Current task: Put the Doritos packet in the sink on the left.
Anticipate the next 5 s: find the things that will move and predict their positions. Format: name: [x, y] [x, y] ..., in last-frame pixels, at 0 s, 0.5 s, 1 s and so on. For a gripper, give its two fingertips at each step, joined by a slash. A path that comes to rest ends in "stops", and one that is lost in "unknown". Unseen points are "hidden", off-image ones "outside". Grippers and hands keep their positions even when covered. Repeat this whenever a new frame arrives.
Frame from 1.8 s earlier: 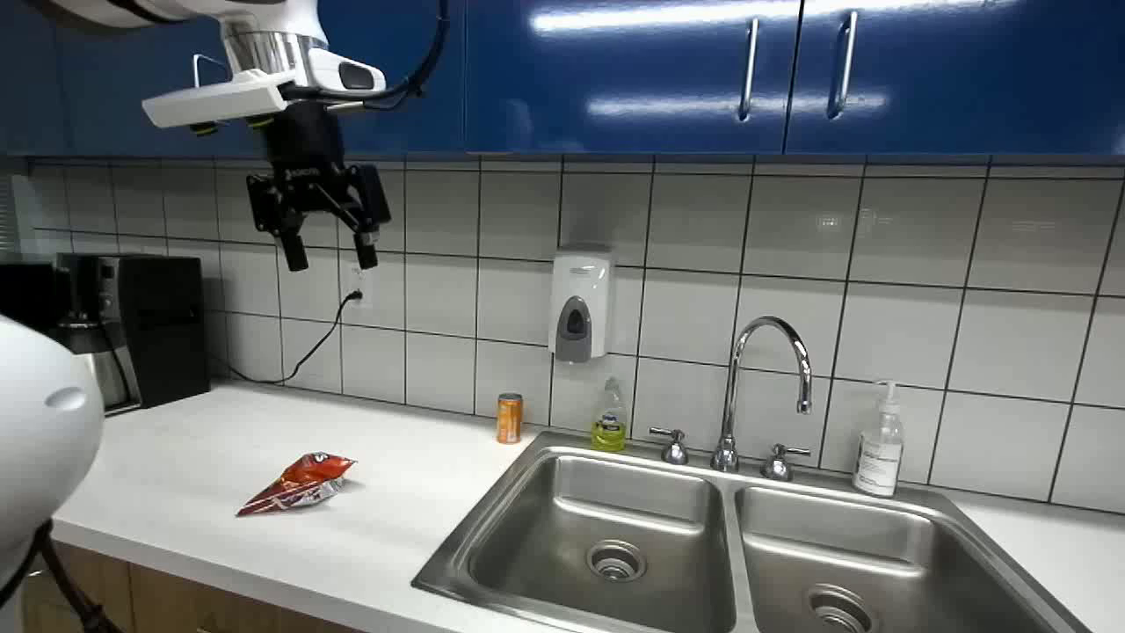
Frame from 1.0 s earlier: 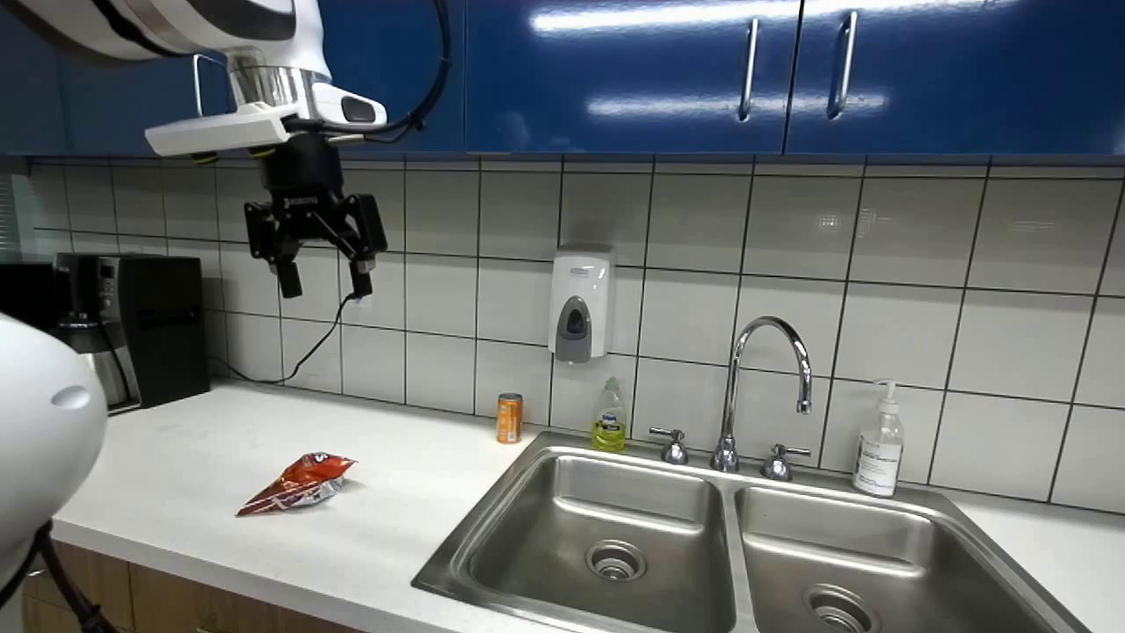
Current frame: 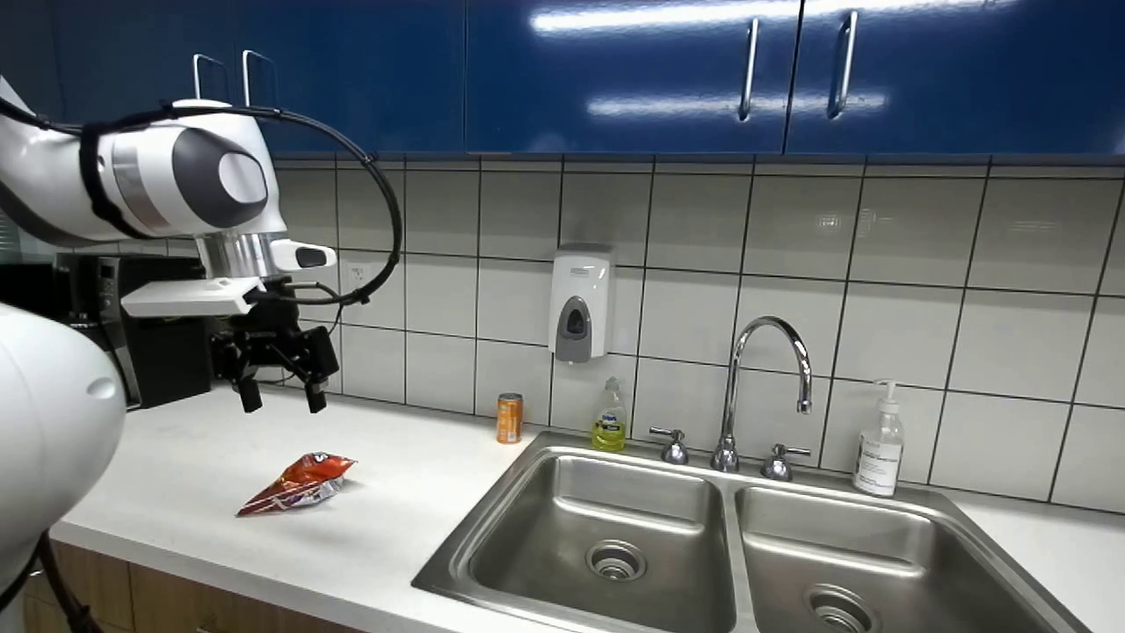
red Doritos packet: [301, 485] [301, 485] [301, 485] [301, 485] [301, 485] [301, 485] [301, 486] [303, 486] [304, 487] [308, 483] [313, 457]
gripper: [319, 408]/[257, 409] [291, 441]/[239, 436] [299, 447]/[257, 440] [318, 453]/[279, 446] [313, 465]/[274, 458] [311, 466]/[273, 460] [314, 469]/[276, 464] [308, 478]/[290, 475] [301, 479]/[301, 479] [303, 476]/[302, 476] [307, 448]/[307, 448]

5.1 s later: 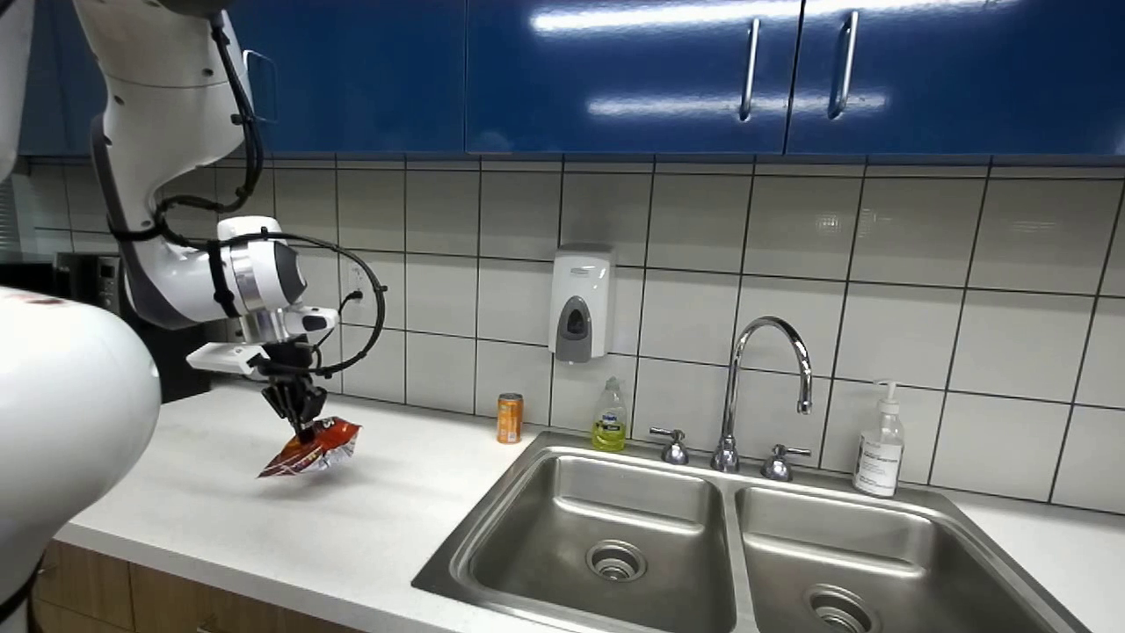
red Doritos packet: [315, 448] [331, 435] [366, 434] [408, 436] [470, 447] [530, 460] [570, 473] [583, 483] [581, 506] [579, 529] [581, 550]
gripper: [307, 441]/[307, 440] [319, 424]/[319, 424] [349, 420]/[349, 419] [399, 424]/[399, 424] [463, 437]/[463, 437] [524, 449]/[523, 449] [566, 468]/[566, 467] [576, 470]/[576, 470] [569, 479]/[569, 479] [570, 510]/[569, 510] [570, 547]/[569, 547]

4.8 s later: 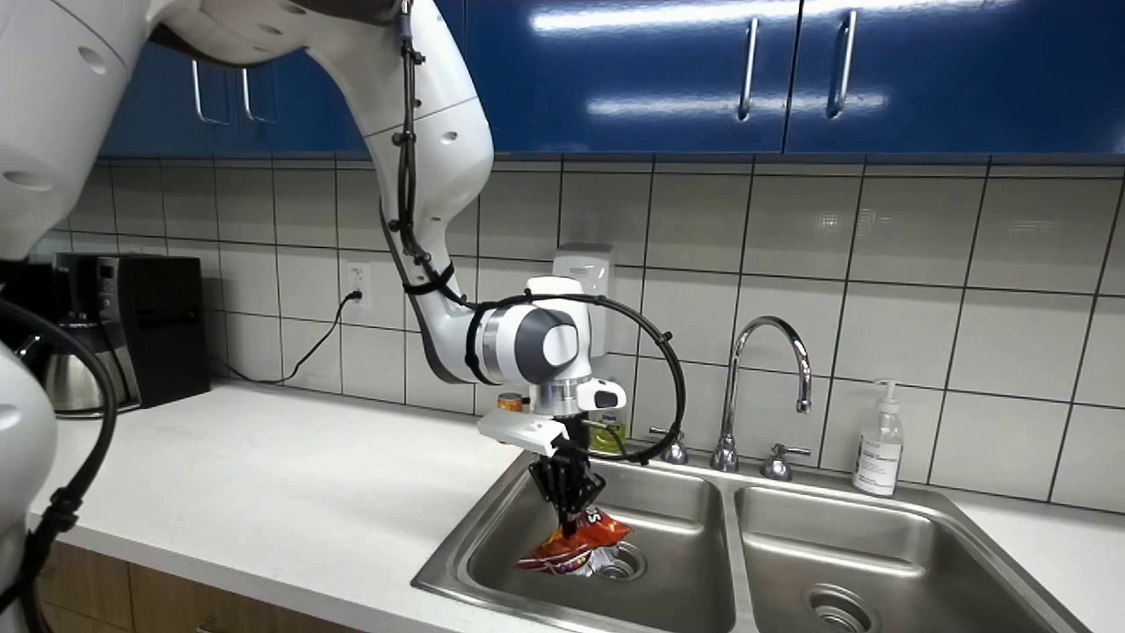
red Doritos packet: [578, 543] [586, 559] [593, 573] [598, 574] [603, 575] stops
gripper: [570, 535]/[569, 534] [575, 558]/[574, 558] [584, 564]/[584, 564] [592, 564]/[591, 564] [595, 567]/[595, 567] [597, 570]/[597, 569] [607, 571]/[593, 566] [623, 545]/[584, 534] [606, 515]/[562, 502] [585, 498]/[538, 485] [557, 493]/[506, 479]

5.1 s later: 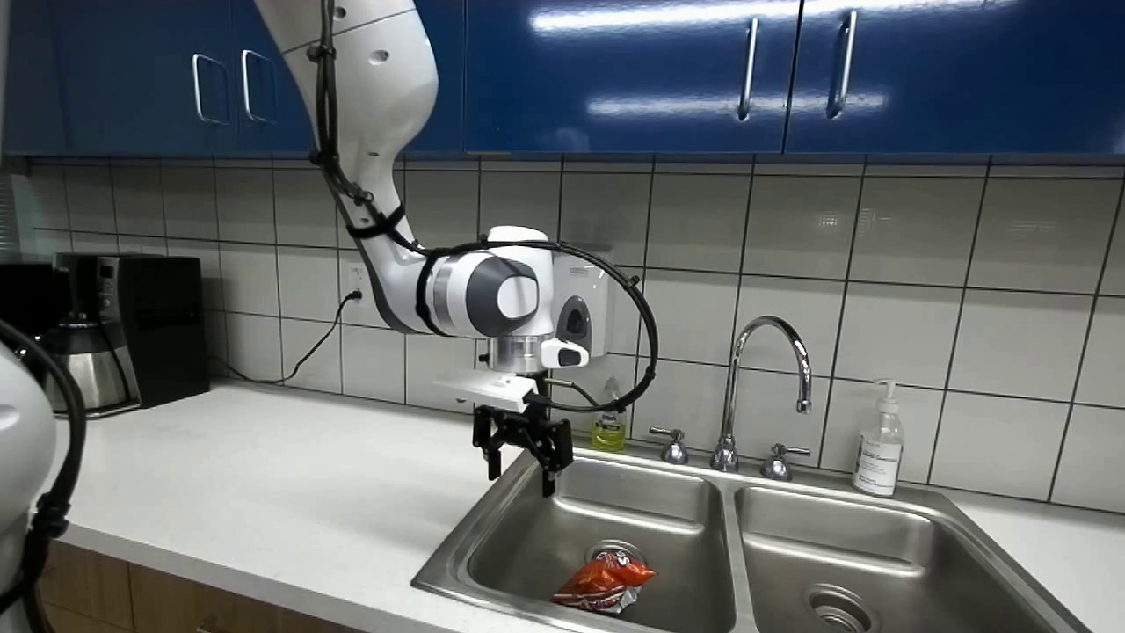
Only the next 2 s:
gripper: [550, 494]/[497, 480] [523, 504]/[463, 495] [474, 504]/[409, 502] [447, 506]/[380, 508] [447, 506]/[380, 507]

